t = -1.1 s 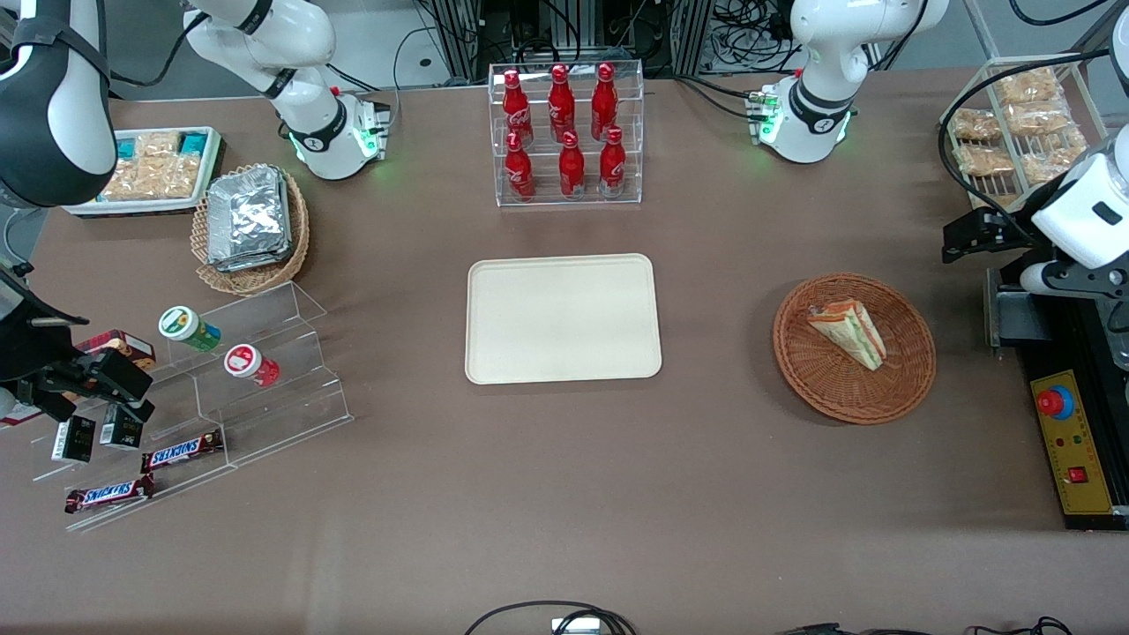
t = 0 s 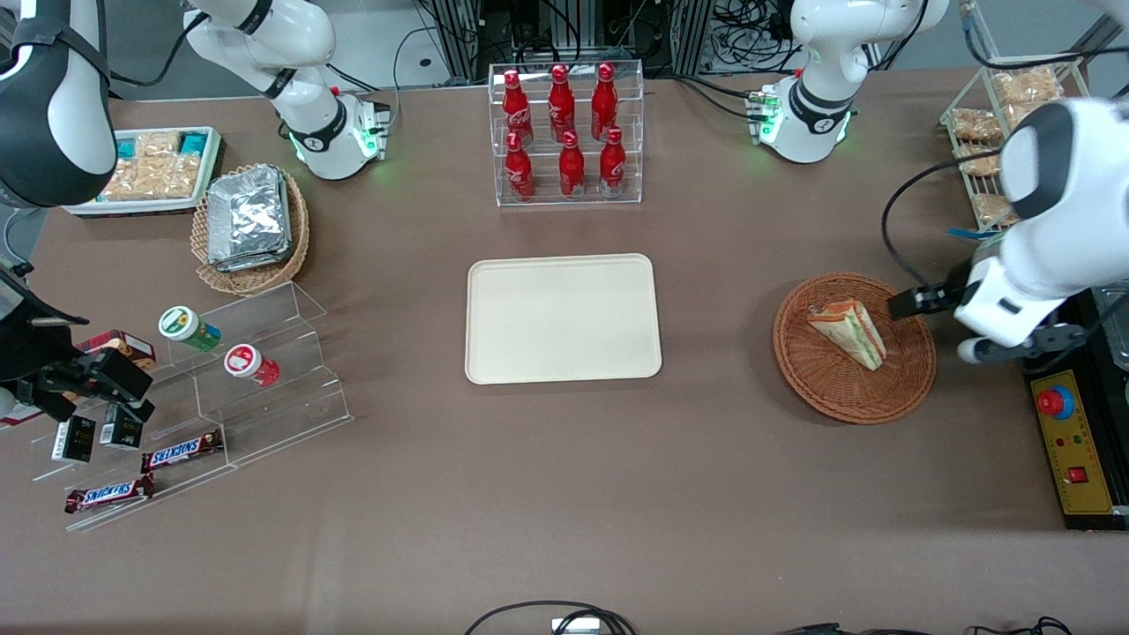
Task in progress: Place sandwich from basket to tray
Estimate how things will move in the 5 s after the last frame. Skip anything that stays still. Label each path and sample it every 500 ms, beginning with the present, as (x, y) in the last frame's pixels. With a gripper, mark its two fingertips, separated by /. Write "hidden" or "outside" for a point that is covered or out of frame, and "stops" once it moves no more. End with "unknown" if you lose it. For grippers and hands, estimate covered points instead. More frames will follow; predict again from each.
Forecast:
wrapped triangular sandwich: (850, 332) (850, 332) (850, 332) (850, 332) (850, 332) (850, 333) (846, 337) (792, 347) (721, 332) (651, 317) (618, 308)
gripper: (894, 314)/(954, 303) (863, 329)/(912, 308) (846, 330)/(885, 301) (838, 336)/(872, 305) (830, 336)/(863, 306) (838, 330)/(851, 317) (845, 332)/(853, 324) (783, 333)/(793, 327) (690, 316)/(701, 314) (629, 302)/(639, 303) (613, 297)/(622, 297)

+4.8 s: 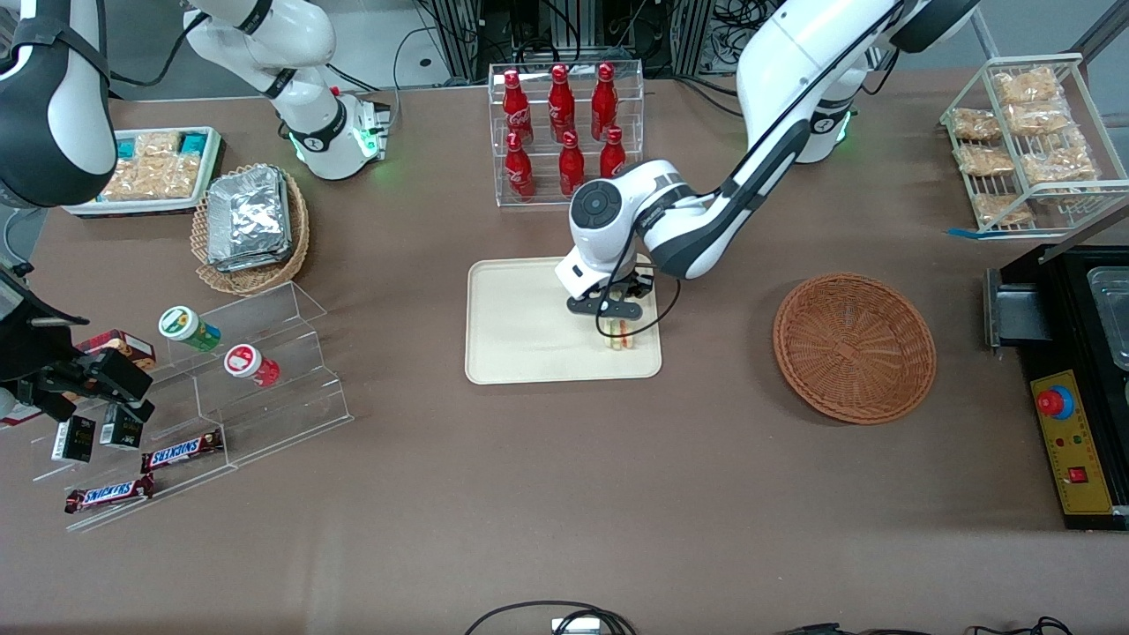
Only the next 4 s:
gripper: (616, 298)/(626, 299) (614, 297)/(622, 297) (598, 292)/(634, 296) (584, 305)/(630, 306) (625, 336)/(677, 326) (725, 360)/(778, 337) (829, 327)/(891, 312) (930, 262)/(1003, 259) (943, 244)/(1018, 246)

